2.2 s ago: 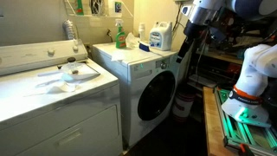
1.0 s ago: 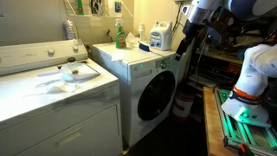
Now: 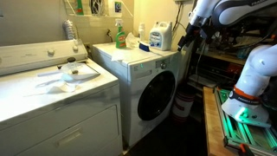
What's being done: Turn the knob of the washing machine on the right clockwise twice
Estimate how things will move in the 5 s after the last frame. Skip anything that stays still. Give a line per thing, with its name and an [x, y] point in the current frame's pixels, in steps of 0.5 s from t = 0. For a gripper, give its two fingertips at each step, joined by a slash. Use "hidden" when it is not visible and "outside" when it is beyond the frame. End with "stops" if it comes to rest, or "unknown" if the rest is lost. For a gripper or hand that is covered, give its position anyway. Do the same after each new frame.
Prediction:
gripper: [186, 46]/[179, 51] [181, 52]/[174, 57] [181, 53]/[174, 57] [180, 57]/[173, 61] [177, 59]/[170, 64] [172, 62]/[166, 66] [169, 62]/[163, 67] [167, 65]/[163, 68] [167, 66]/[163, 67] [167, 67]/[163, 66] [167, 68]/[164, 65]

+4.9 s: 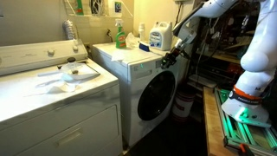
gripper: [167, 68]/[164, 66] [168, 68]/[166, 64] [170, 67]/[168, 61] [169, 64]/[165, 60] [172, 61]/[166, 62] [176, 59]/[170, 62] [176, 58]/[171, 63] [174, 57]/[170, 64] [171, 59]/[166, 66] [168, 63]/[164, 70] [166, 64]/[162, 70]

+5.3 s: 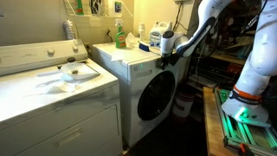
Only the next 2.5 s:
gripper: [166, 65]/[163, 69] [166, 66]/[163, 69] [166, 69]/[162, 70] [166, 71]/[162, 70] [174, 65]/[169, 65] [185, 58]/[180, 60]

